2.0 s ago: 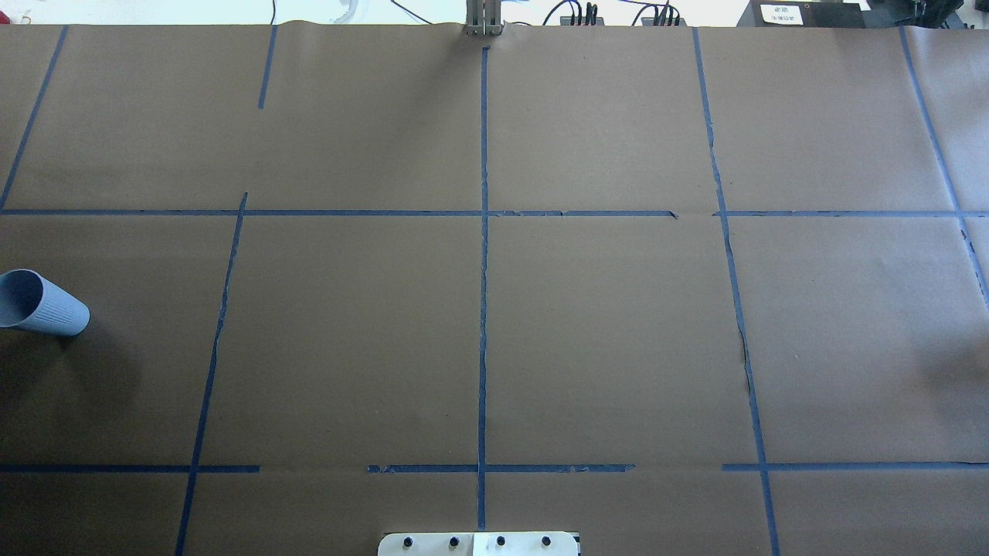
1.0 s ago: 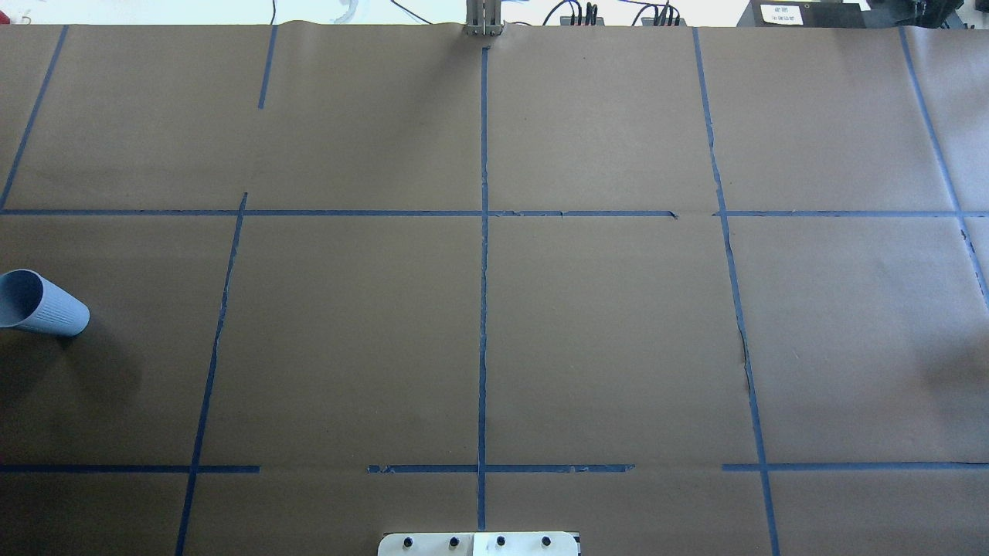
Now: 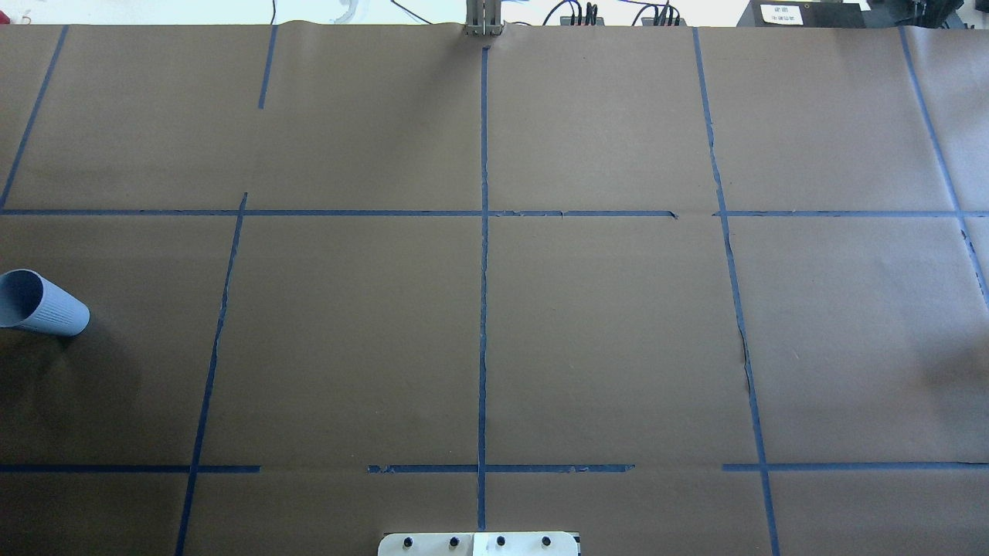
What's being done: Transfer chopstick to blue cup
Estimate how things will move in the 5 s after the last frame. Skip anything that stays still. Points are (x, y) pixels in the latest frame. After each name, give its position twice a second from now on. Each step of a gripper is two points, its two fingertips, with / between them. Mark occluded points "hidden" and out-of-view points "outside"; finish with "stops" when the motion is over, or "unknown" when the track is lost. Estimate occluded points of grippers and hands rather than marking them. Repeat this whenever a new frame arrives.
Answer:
blue cup: (42, 304) (42, 304) (58, 292) (109, 255) (227, 230) (421, 234) (466, 258) (477, 272) stops
robot's left gripper: outside outside outside/(30, 317) (25, 308)/(31, 308) (202, 234)/(204, 233) (404, 249)/(406, 248) (440, 273)/(443, 272) (452, 285)/(455, 284) (455, 285)/(461, 282) (435, 257)/(485, 236) (381, 173)/(441, 140)

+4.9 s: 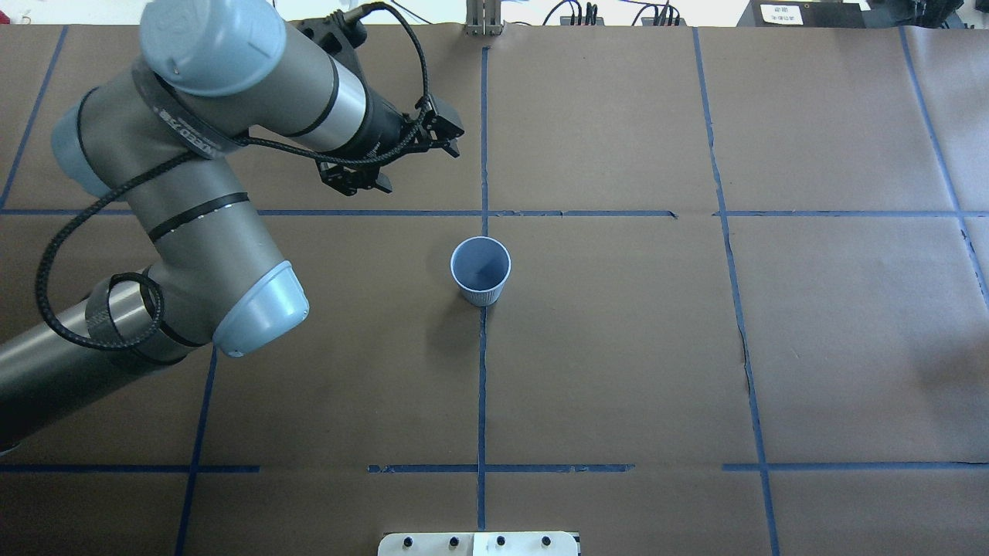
robot's left gripper: (391, 186)/(451, 153) (350, 154)/(410, 120) (332, 146)/(390, 112) (329, 141)/(389, 105) (325, 140)/(384, 105) (318, 144)/(376, 109) stops

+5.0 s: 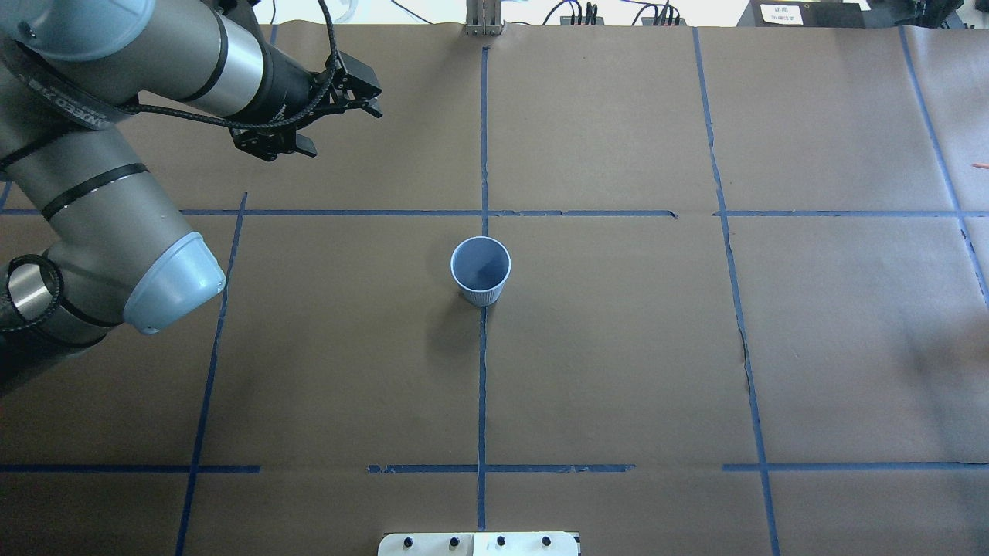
pink chopstick: (983, 165) (835, 155) (602, 197) (559, 217) (517, 237) (501, 254) (491, 284) stops
robot's left gripper: (315, 148)/(374, 112) (310, 151)/(368, 116) (306, 153)/(363, 118) (302, 155)/(359, 120) (303, 155)/(359, 120) (302, 154)/(359, 119) (289, 145)/(345, 111) (197, 141)/(257, 124) (21, 113)/(83, 112) outside outside
robot's right gripper: outside (855, 152)/(859, 154) (617, 196)/(623, 199) (554, 231)/(560, 233) (530, 235)/(536, 237) (504, 246)/(514, 249) (524, 209)/(574, 227) (686, 131)/(743, 158) (898, 140)/(954, 143) outside outside

